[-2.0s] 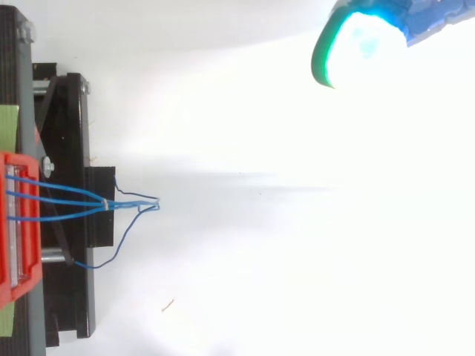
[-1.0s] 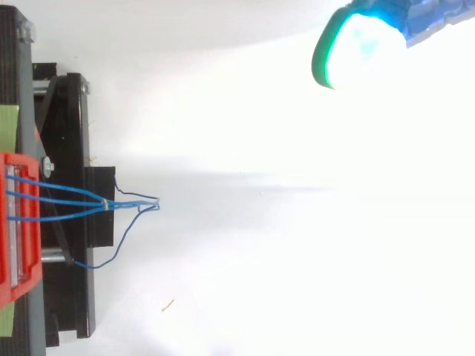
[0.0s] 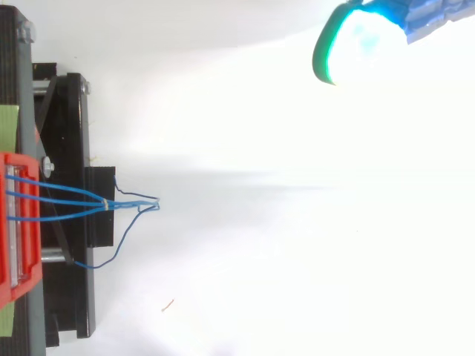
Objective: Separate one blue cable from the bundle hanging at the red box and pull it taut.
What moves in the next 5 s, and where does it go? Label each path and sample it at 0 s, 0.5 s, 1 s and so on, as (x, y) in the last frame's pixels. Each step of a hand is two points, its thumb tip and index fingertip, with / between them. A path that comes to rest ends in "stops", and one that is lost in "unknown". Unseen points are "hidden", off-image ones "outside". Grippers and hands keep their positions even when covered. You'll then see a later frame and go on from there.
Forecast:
five-fingered robot hand: (426, 120)/(332, 81) (449, 82)/(320, 51) (416, 69)/(264, 50) (320, 131)/(208, 100) (230, 185)/(155, 143) (180, 207)/(119, 161) (155, 232)/(101, 184) (149, 254)/(91, 213) (146, 260)/(87, 227) (140, 255)/(86, 228) (134, 249)/(85, 227)

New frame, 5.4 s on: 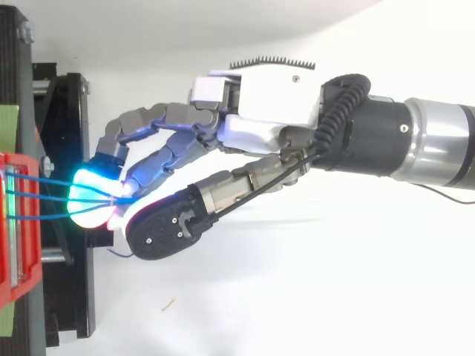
blue cable: (96, 191) (99, 204) (104, 182) (113, 178) (122, 190) (126, 194) (129, 196) stops
blue cable: (119, 202) (120, 219) (124, 196) (130, 191) (136, 203) (138, 208) stops
blue cable: (91, 210) (92, 224) (97, 206) (104, 204) (110, 215) (112, 220) (114, 223) stops
five-fingered robot hand: (128, 243)/(84, 225) (127, 264)/(91, 245) (136, 244)/(104, 224) (148, 237)/(120, 221) (148, 236)/(127, 231) (149, 242)/(132, 237) (151, 249)/(137, 241) (151, 254)/(139, 243) (156, 260)/(139, 243) stops

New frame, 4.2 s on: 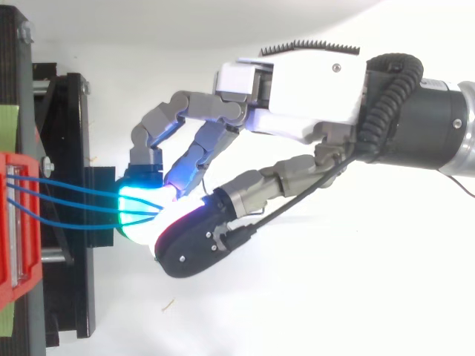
five-fingered robot hand: (157, 262)/(139, 243) (158, 262)/(138, 242) (155, 257)/(138, 240) (143, 243)/(138, 237) (150, 254)/(139, 235) (152, 252)/(140, 229) (154, 251)/(141, 224) (161, 256)/(142, 222) (169, 265)/(144, 223) (156, 254)/(144, 224) (153, 252)/(147, 224)

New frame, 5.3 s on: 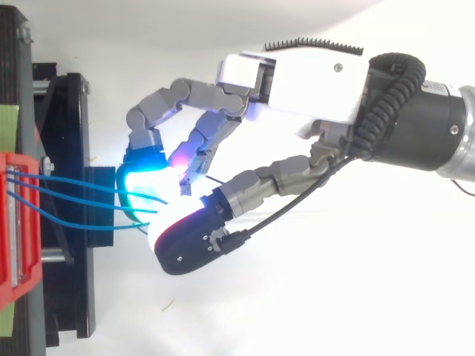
blue cable: (130, 194) (130, 194) (130, 194) (130, 200) (130, 197) (130, 198) (130, 200) (130, 201) (130, 200) (130, 205) (130, 205)
blue cable: (141, 210) (141, 210) (144, 211) (139, 217) (140, 214) (140, 216) (141, 223) (141, 224) (140, 222) (140, 225) (137, 227)
blue cable: (117, 228) (117, 229) (118, 228) (113, 231) (115, 230) (115, 231) (115, 235) (115, 236) (115, 234) (114, 236) (114, 238)
five-fingered robot hand: (156, 259)/(150, 224) (160, 264)/(152, 225) (182, 281)/(154, 225) (174, 280)/(146, 228) (154, 257)/(151, 225) (156, 260)/(150, 226) (163, 267)/(149, 226) (170, 273)/(150, 226) (181, 280)/(154, 225) (166, 267)/(148, 227) (165, 270)/(148, 228)

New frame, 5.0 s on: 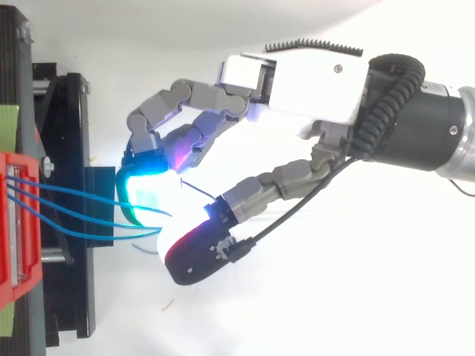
blue cable: (130, 205) (127, 210) (124, 215) (125, 218) (130, 217) (135, 204) (131, 198) (127, 196) (126, 185) (128, 171) (131, 162)
blue cable: (137, 227) (132, 231) (126, 234) (128, 235) (125, 234) (115, 226) (108, 232) (104, 233) (102, 230) (103, 227) (103, 226)
blue cable: (114, 238) (112, 240) (110, 242) (109, 243) (95, 255) (68, 278) (79, 264) (81, 260) stops
five-fingered robot hand: (165, 270)/(148, 228) (167, 270)/(149, 227) (169, 269)/(150, 227) (167, 267)/(148, 227) (162, 262)/(144, 225) (154, 253)/(139, 221) (156, 257)/(138, 223) (152, 243)/(139, 224) (150, 219)/(138, 214) (150, 186)/(144, 194) (151, 163)/(150, 180)

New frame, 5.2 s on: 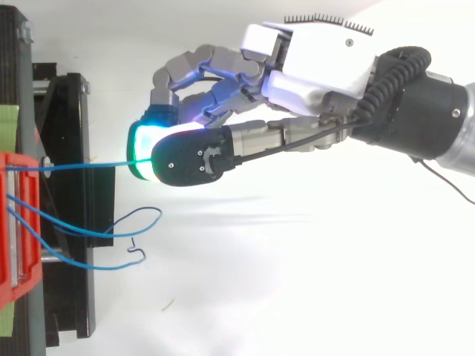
blue cable: (132, 162) (135, 171) (135, 171) (137, 173) (143, 186) (151, 205) (160, 224) (157, 234) (157, 230) (165, 240) (177, 267)
blue cable: (103, 226) (102, 226) (102, 226) (102, 227) (97, 234) (89, 260) (82, 286) (82, 276) (80, 272) (79, 273) (76, 270)
blue cable: (82, 258) (82, 258) (82, 258) (82, 258) (81, 260) (79, 275) (76, 290) (75, 289) (76, 289) (72, 285) (66, 280)
five-fingered robot hand: (152, 162)/(151, 180) (159, 176)/(152, 190) (157, 192)/(152, 191) (162, 193)/(155, 194) (178, 202)/(168, 207) (186, 222)/(177, 223) (194, 243)/(186, 240) (189, 252)/(180, 248) (190, 248)/(183, 245) (209, 259)/(201, 254) (237, 287)/(226, 278)

